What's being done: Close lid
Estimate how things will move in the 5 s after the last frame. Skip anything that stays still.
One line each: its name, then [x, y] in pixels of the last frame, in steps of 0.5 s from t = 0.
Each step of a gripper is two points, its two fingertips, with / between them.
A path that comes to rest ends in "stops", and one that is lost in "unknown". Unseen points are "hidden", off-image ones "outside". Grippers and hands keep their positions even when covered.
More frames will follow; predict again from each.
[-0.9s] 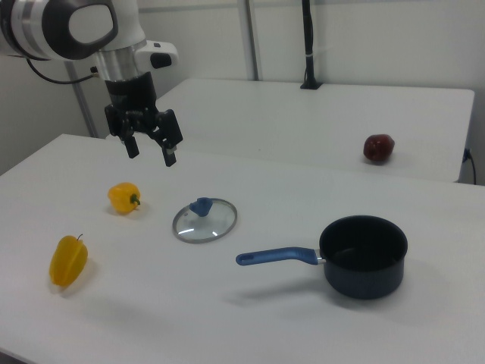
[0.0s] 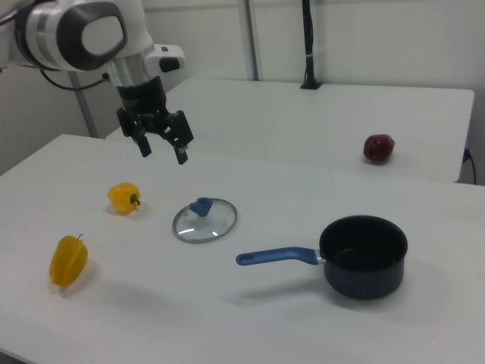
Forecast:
glass lid with blue knob: [205, 220] [205, 220] [205, 220] [205, 220] [204, 219] [204, 217] [206, 213] [221, 194] [261, 168] [319, 184] [358, 211]
gripper: [183, 162]/[149, 156] [202, 173]/[172, 167] [204, 197]/[177, 188] [209, 211]/[183, 202] [210, 209]/[190, 202] [211, 210]/[190, 203] [209, 210]/[192, 205] [219, 188]/[203, 182] [265, 155]/[249, 148] [325, 175]/[307, 166] [369, 205]/[350, 192]

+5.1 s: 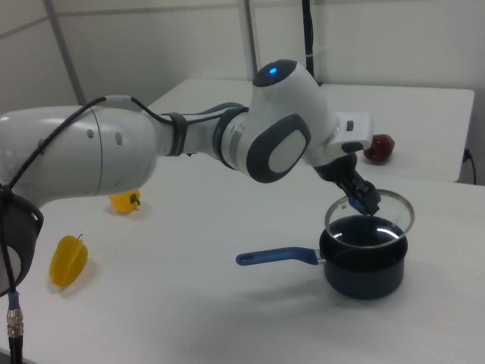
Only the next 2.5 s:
glass lid with blue knob: [369, 218] [365, 229] [361, 238] stops
gripper: [374, 210]/[355, 197] [373, 225]/[356, 209] [367, 232]/[350, 216] [367, 235]/[350, 219] [372, 227]/[345, 204] [303, 178]/[275, 164]

